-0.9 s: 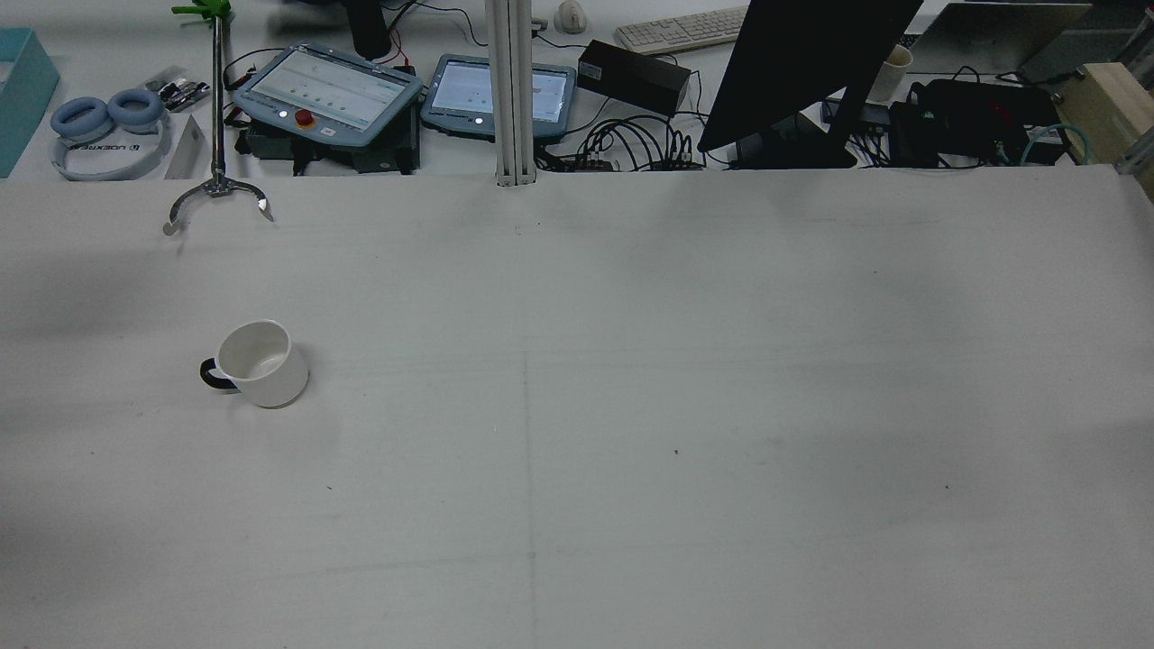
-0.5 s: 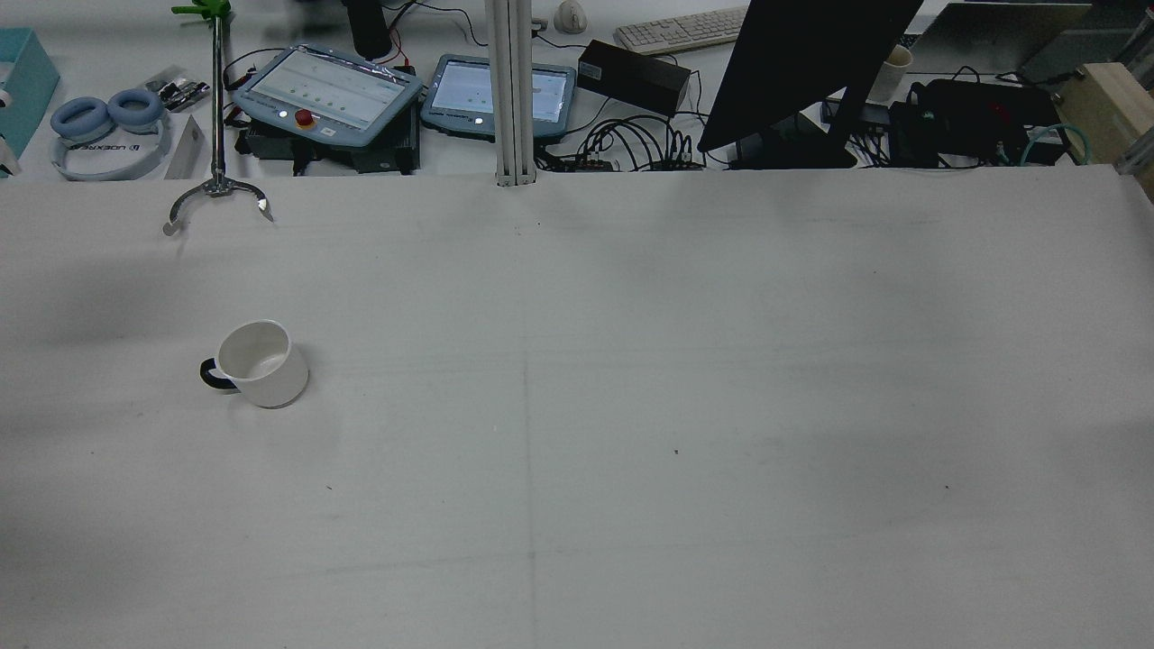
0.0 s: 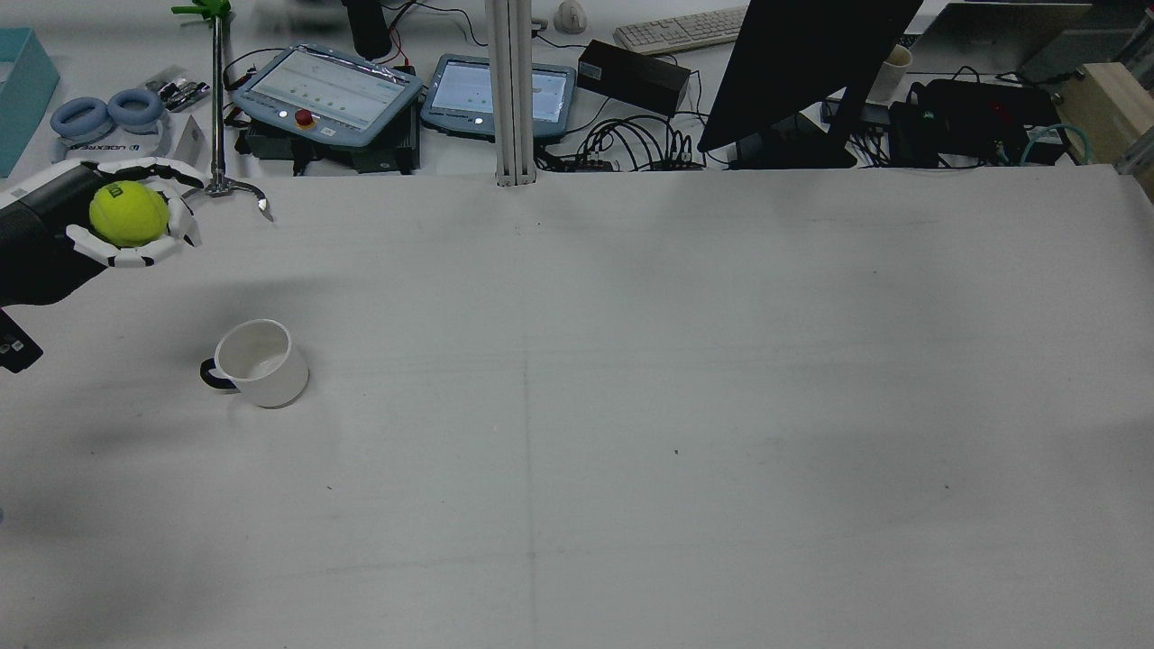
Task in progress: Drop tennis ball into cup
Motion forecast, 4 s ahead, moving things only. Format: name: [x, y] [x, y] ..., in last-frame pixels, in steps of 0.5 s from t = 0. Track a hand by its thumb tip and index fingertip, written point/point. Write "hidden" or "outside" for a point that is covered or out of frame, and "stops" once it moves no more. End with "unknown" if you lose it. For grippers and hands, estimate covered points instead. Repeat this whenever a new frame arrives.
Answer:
yellow tennis ball: [128, 215] [203, 279] [219, 293] [222, 297] [220, 297] [218, 297] [231, 312] [247, 336] [263, 362]
black and white robot hand: [153, 260]/[204, 182] [222, 321]/[274, 251] [245, 325]/[290, 256] [257, 318]/[294, 248] [256, 317]/[290, 242] [255, 316]/[287, 239] [256, 317]/[287, 241] [233, 278]/[265, 201] [207, 234]/[240, 155]

